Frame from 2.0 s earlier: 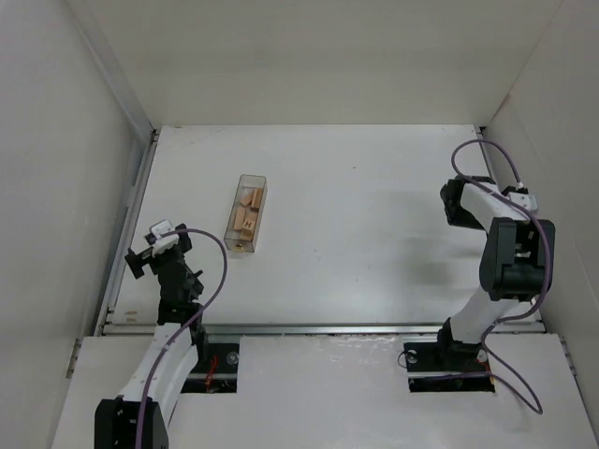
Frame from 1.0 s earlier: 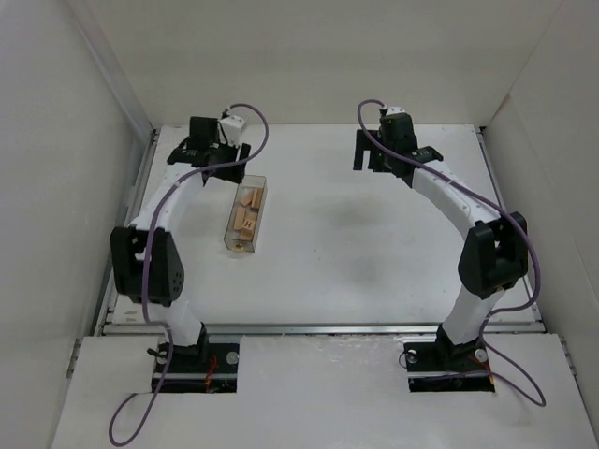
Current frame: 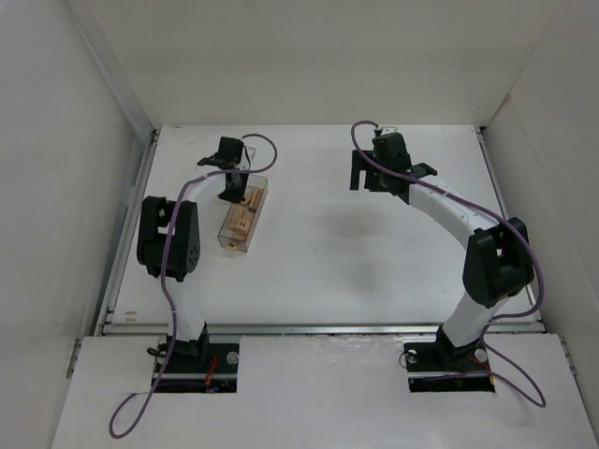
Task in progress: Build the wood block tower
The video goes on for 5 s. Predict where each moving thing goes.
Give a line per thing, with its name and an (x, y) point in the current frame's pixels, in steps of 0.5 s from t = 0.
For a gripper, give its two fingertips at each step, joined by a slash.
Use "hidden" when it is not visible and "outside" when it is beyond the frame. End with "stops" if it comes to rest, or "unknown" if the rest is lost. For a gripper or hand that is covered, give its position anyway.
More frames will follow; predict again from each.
clear plastic box: (243, 214) (229, 193) (240, 192) (237, 208) (237, 209) (237, 209) (249, 207) (259, 198) (247, 196) (218, 197) (217, 203)
dark wood block: (244, 223) hidden hidden (238, 215) (238, 215) (238, 215) (249, 215) (278, 212) (291, 205) stops
thin light wood plank: (246, 200) hidden hidden (242, 196) (242, 196) (242, 196) (248, 209) (265, 219) (273, 218) stops
thin light wood plank: (237, 218) hidden hidden (229, 218) (229, 218) (229, 218) (240, 221) (255, 222) (262, 219) stops
thin light wood plank: (256, 198) hidden hidden (246, 198) (246, 198) (246, 198) (254, 205) hidden (316, 190) stops
wide light wood block: (241, 227) (227, 221) hidden (231, 224) (231, 224) (231, 224) (243, 224) (270, 223) (279, 225) stops
small wood cube: (242, 225) hidden hidden (237, 224) (237, 224) (237, 224) (250, 223) (277, 230) (288, 238) stops
robot's left gripper: (235, 201)/(236, 201) (222, 178)/(223, 179) (252, 183)/(265, 198) (226, 170)/(255, 184) (231, 182)/(259, 193) (232, 192)/(254, 201) (238, 197)/(253, 204) (255, 185)/(267, 197) (246, 178)/(262, 186) (224, 198)/(239, 200) (215, 203)/(227, 200)
robot's right gripper: (353, 182)/(383, 183) (355, 180)/(385, 181) (360, 181)/(390, 182) (357, 182)/(387, 182) (352, 186)/(382, 185) (350, 190)/(380, 188) (351, 190)/(381, 187) (365, 186)/(397, 187) (354, 192)/(385, 190) (304, 188)/(331, 181) (283, 201)/(304, 192)

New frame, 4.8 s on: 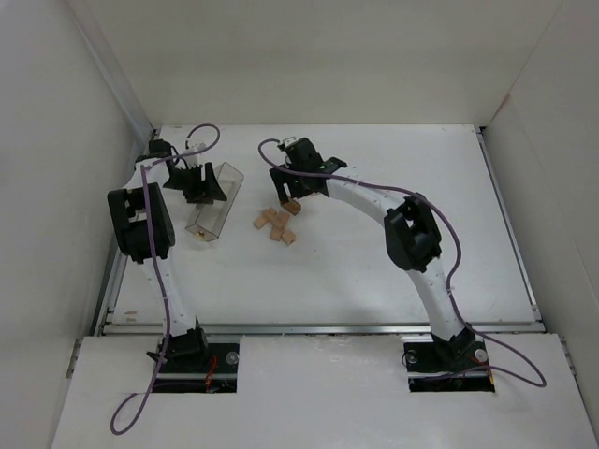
dark wood block: (290, 204) (291, 206) (293, 205) (323, 200) (353, 207) (365, 213) stops
thin light wood plank: (273, 218) (273, 218) (273, 218) (273, 218) (273, 218) hidden hidden hidden (277, 195) (294, 181) hidden
robot's left gripper: (216, 202)/(227, 199) (213, 206)/(228, 202) (191, 199)/(211, 197) (207, 165)/(227, 176) (260, 187)/(263, 206) (274, 208)/(266, 226) (277, 219)/(272, 228) (277, 217)/(275, 221) (278, 208)/(278, 212) (296, 175)/(298, 180) (300, 177)/(302, 181)
robot's right gripper: (282, 198)/(304, 189) (285, 206)/(303, 198) (289, 207)/(297, 203) (314, 202)/(323, 199) (359, 208)/(369, 209) (360, 214)/(374, 216) (359, 215)/(375, 217) (359, 215)/(375, 217) (357, 211)/(374, 213) (326, 167)/(346, 172) (303, 177)/(320, 180)

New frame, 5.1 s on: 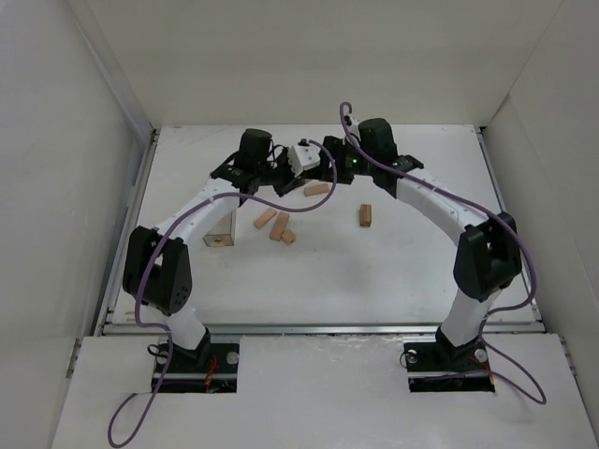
thin light wood plank: hidden hidden hidden (330, 186) (321, 210) (311, 219) (301, 219) stops
robot's left gripper: (303, 178)/(305, 182) (303, 179)/(305, 183) (303, 177)/(308, 188) (287, 180)/(302, 208) (241, 183)/(266, 203) (225, 188)/(253, 204) (225, 189)/(252, 205) (225, 192)/(252, 208) (226, 193)/(253, 209) (225, 196)/(252, 212) (231, 197)/(256, 216)
robot's right gripper: (303, 175)/(318, 178) (307, 176)/(311, 177) (308, 178)/(314, 179) (334, 183)/(341, 184) (320, 204)/(326, 200) (306, 216)/(309, 209) (299, 220)/(300, 213) (300, 222)/(300, 215) (300, 223)/(300, 213) (300, 226)/(300, 213) (299, 228)/(301, 200)

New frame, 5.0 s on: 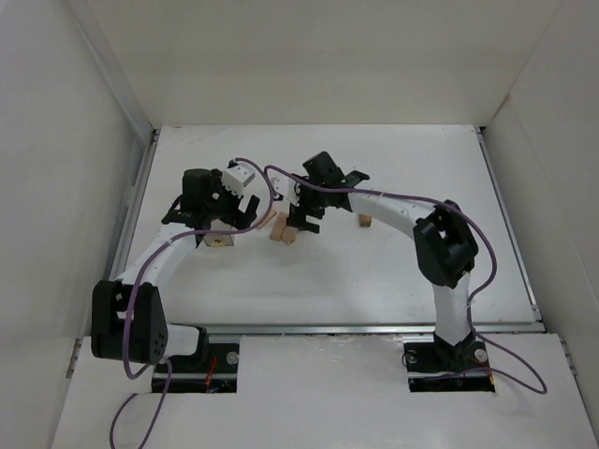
thin light wood plank: (265, 219) (265, 219) hidden hidden (266, 217) (273, 174) (295, 176) (296, 176) hidden (330, 177) (327, 212)
robot's left gripper: (231, 197)/(256, 216) (258, 194)/(271, 208) (256, 211)/(270, 227) (260, 216)/(267, 222) (261, 215)/(265, 220) (267, 162)/(271, 169) (289, 173)/(292, 181) (289, 174)/(292, 181) (282, 159)/(295, 188) (266, 171)/(287, 197) (241, 174)/(269, 194)
robot's right gripper: (299, 228)/(301, 200) (318, 186)/(336, 158) (328, 189)/(350, 165) (328, 189)/(351, 166) (331, 183)/(357, 164) (323, 147)/(345, 139) (300, 164)/(313, 161) (296, 168)/(301, 167) (296, 170)/(298, 170) (329, 169)/(333, 169) (329, 205)/(333, 205)

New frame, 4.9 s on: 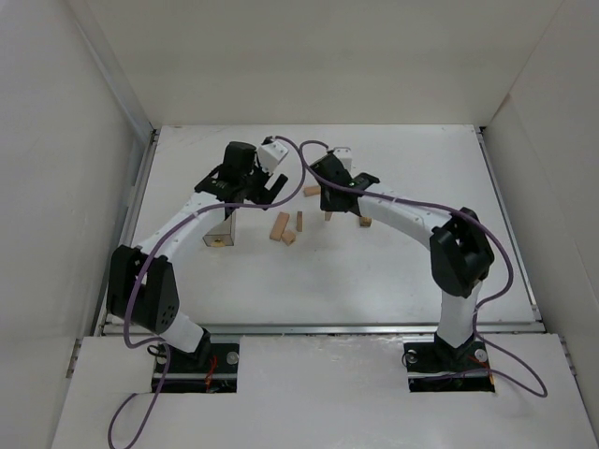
thin light wood plank: (328, 211) (321, 212) (316, 218) (313, 222) stops
robot's left gripper: (243, 173)/(270, 194) (234, 173)/(263, 191) stops
robot's right gripper: (329, 202)/(334, 202) (322, 204)/(327, 204) (316, 211)/(320, 211) (313, 213)/(317, 213) (312, 212)/(316, 212) (311, 214)/(318, 214) (313, 215)/(317, 215) stops

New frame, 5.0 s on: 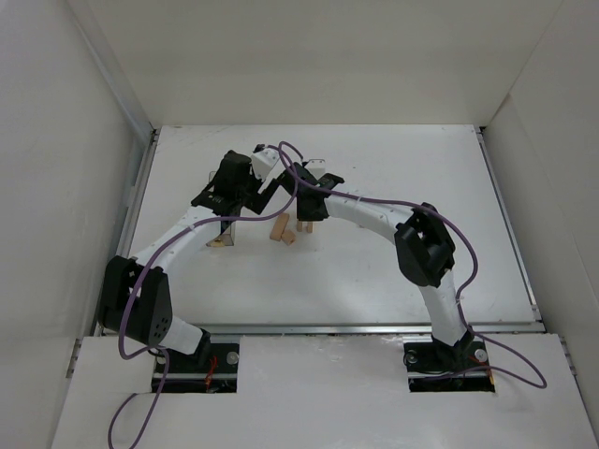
thin light wood plank: hidden hidden hidden (316, 190) (316, 190) (316, 190) (316, 190) (319, 188) (322, 189) (326, 182) (331, 173)
robot's left gripper: (231, 176)/(260, 196) (231, 176)/(260, 196) (232, 175)/(261, 195) (231, 173)/(260, 192) (246, 164)/(271, 188) (306, 144)/(318, 170) (309, 181)/(320, 201) (309, 187)/(313, 193) (313, 189)/(315, 194) (313, 180)/(316, 186) (318, 169)/(320, 175)
robot's right gripper: (309, 216)/(313, 216) (306, 216)/(315, 216) (313, 205)/(322, 206) (312, 177)/(332, 181) (323, 173)/(350, 182) (364, 155)/(392, 166) (378, 158)/(405, 170) (377, 156)/(404, 168) (374, 162)/(401, 174) (364, 160)/(390, 170) (359, 159)/(377, 166)

